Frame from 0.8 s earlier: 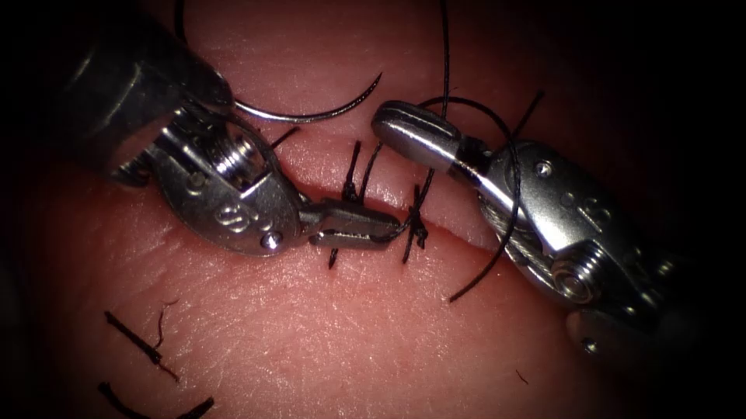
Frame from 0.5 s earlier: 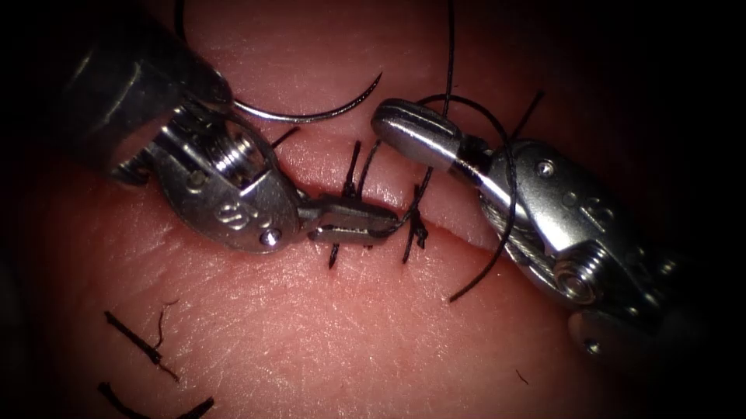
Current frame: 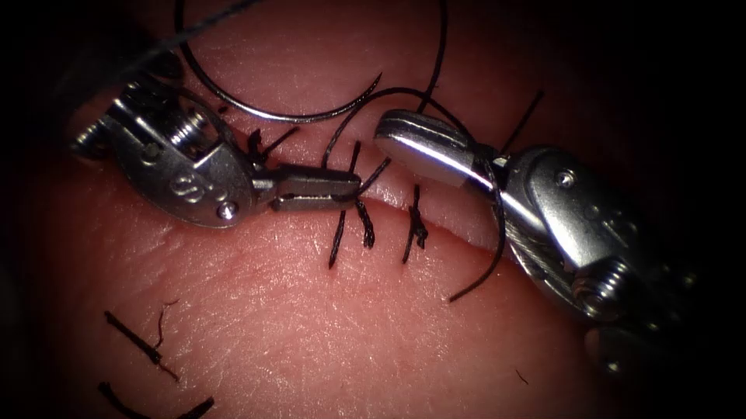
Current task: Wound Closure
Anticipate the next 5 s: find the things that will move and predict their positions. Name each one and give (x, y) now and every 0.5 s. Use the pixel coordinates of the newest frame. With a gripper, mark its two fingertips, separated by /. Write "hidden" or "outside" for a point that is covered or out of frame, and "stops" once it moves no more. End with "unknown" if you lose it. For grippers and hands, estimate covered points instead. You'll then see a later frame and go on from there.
black suture thread: (417, 140) (413, 176) (408, 212) (435, 222) (458, 233) (465, 240) (436, 239) (386, 195) (362, 182) (392, 174) (408, 166)
left gripper: (360, 183)/(354, 203) (369, 188)/(364, 208) (378, 193)/(373, 214) (429, 215)/(424, 236) (469, 232)/(464, 252) (488, 216)/(482, 240) (480, 170)/(474, 194) (481, 124)/(474, 165) (465, 88)/(449, 184) (450, 48)/(439, 142) (449, 0)/(442, 77)
right gripper: (377, 135)/(384, 118) (374, 129)/(381, 113) (372, 123)/(379, 108) (346, 132)/(374, 79) (326, 156)/(363, 70) (344, 187)/(368, 103) (344, 219)/(364, 151) (343, 242)/(353, 183) (343, 247)/(350, 192) (340, 251)/(348, 196) (339, 253)/(347, 198)

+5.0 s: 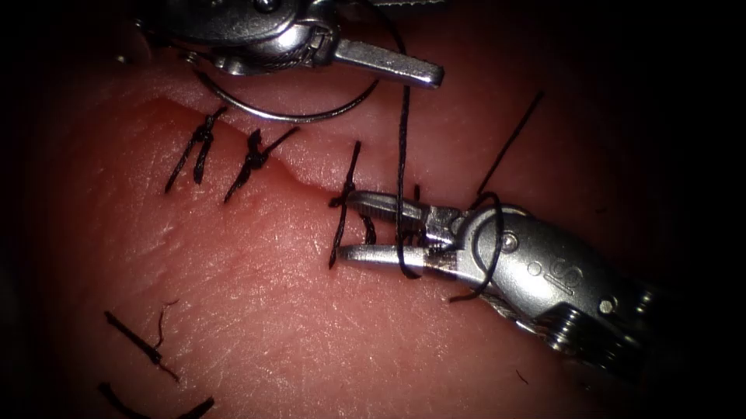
black suture thread: (408, 166) (368, 161) (359, 173) (365, 208) (366, 213) (367, 210) (373, 224) (383, 244) (392, 255) (402, 263) (410, 266)
left gripper: (449, 0)/(442, 77) (446, 17)/(443, 38) (428, 24)/(425, 44) (458, 115)/(455, 134) (463, 160)/(459, 180) (452, 172)/(448, 191) (450, 195)/(447, 213) (455, 226)/(452, 245) (477, 231)/(475, 250) (504, 229)/(502, 248) (526, 221)/(524, 240)
right gripper: (339, 253)/(347, 198) (339, 254)/(345, 205) (338, 249)/(343, 204) (334, 218)/(351, 182) (368, 187)/(391, 137) (393, 165)/(420, 105) (396, 163)/(430, 105) (398, 172)/(443, 114) (429, 173)/(478, 127) (467, 172)/(518, 142) (494, 155)/(543, 139)

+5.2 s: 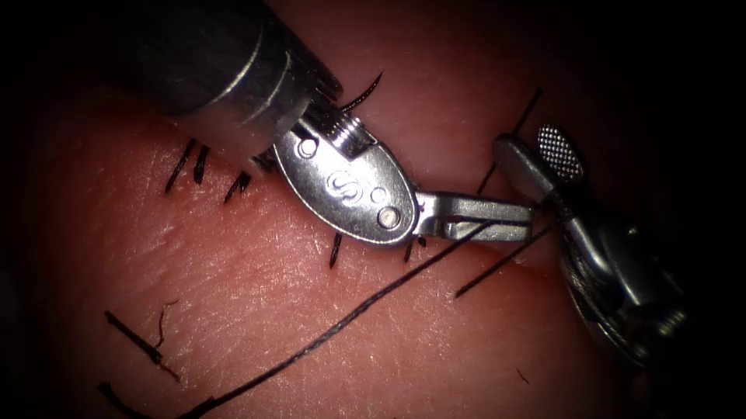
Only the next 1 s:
left gripper: (532, 214)/(529, 234) (540, 200)/(537, 219) (532, 208)/(529, 227)
right gripper: (498, 140)/(543, 127) (481, 109)/(526, 100) (497, 104)/(511, 100)

